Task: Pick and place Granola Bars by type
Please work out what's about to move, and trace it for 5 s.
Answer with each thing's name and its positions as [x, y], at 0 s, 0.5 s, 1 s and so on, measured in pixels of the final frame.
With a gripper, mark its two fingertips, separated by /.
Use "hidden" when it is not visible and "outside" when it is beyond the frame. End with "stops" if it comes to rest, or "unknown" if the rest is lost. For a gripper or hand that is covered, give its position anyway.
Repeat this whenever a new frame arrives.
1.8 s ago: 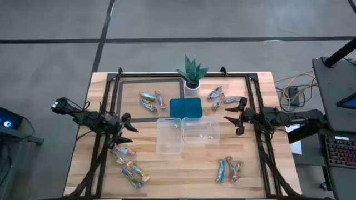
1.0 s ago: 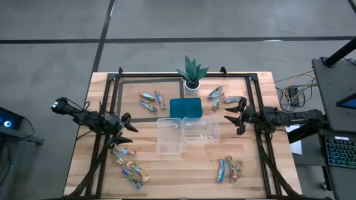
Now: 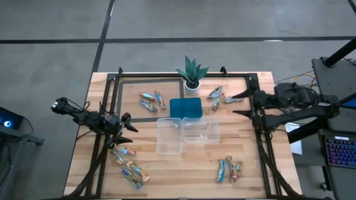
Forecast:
robot's right gripper: [232, 112]/[231, 99] [224, 123]/[221, 111] [225, 136]/[219, 127] [224, 154]/[217, 147] [226, 164]/[217, 158] [225, 168]/[216, 162] [226, 171]/[218, 165] [225, 169]/[220, 165] [222, 166]/[222, 166] [215, 159]/[215, 159] [198, 146]/[198, 145]

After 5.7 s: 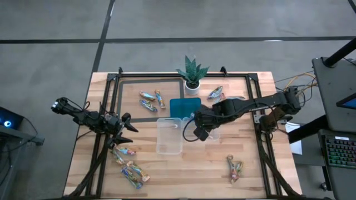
robot's right gripper: [204, 126]/[204, 126] [209, 126]/[210, 126] [206, 128]/[206, 128] [208, 131]/[208, 131] [210, 133]/[210, 133] [209, 136]/[210, 136] [208, 133]/[213, 132] [204, 127]/[209, 125] [197, 128]/[201, 125] [200, 139]/[200, 133] [216, 157]/[215, 150]

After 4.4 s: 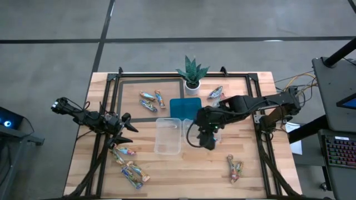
robot's right gripper: [198, 137]/[199, 132] [212, 152]/[211, 146] [227, 162]/[228, 155] [229, 162]/[233, 158] [226, 164]/[232, 162] [229, 164]/[233, 162] [231, 162]/[235, 160] [230, 162]/[233, 161] [233, 160]/[234, 159] [233, 160]/[233, 160] [220, 148]/[220, 148]

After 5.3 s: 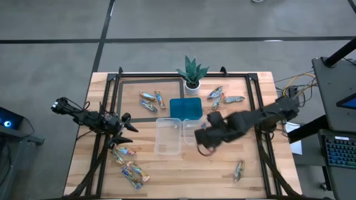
brown and red granola bar: [213, 141] [203, 131] [201, 130] [202, 131] [202, 132] stops
robot's right gripper: [208, 133]/[208, 133] [201, 126]/[201, 126] [200, 127]/[200, 127] [201, 128]/[201, 128] [204, 131]/[204, 131] [202, 131]/[205, 131] [201, 127]/[207, 124] [202, 121]/[207, 115] [219, 110]/[220, 103] [235, 103]/[236, 96] [237, 101]/[237, 94]

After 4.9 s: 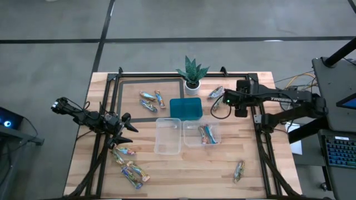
silver granola bar: hidden hidden hidden hidden [234, 101] [234, 99] [235, 97] [230, 100] [221, 112] [203, 120] [194, 126]
robot's right gripper: [238, 101]/[238, 94] [236, 101]/[237, 95] [237, 102]/[237, 95] [236, 104]/[236, 99] [238, 103]/[238, 103] [235, 101]/[235, 100] [235, 98]/[236, 98] [228, 103]/[229, 102] [218, 114]/[218, 114] [199, 122]/[199, 122] [192, 129]/[192, 129]

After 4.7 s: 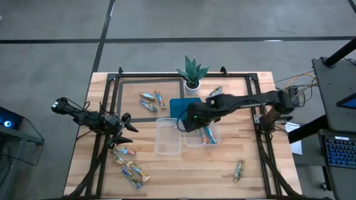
silver granola bar: [196, 124] [192, 127] [195, 131] [199, 134] stops
robot's right gripper: [195, 126]/[195, 126] [189, 130]/[189, 130] [194, 134]/[194, 134] [198, 137]/[198, 137] [199, 138]/[200, 138] [203, 134]/[207, 133] [199, 128]/[203, 126] [195, 124]/[198, 121] [198, 125]/[198, 121] [206, 104]/[206, 99] [212, 93]/[211, 86]

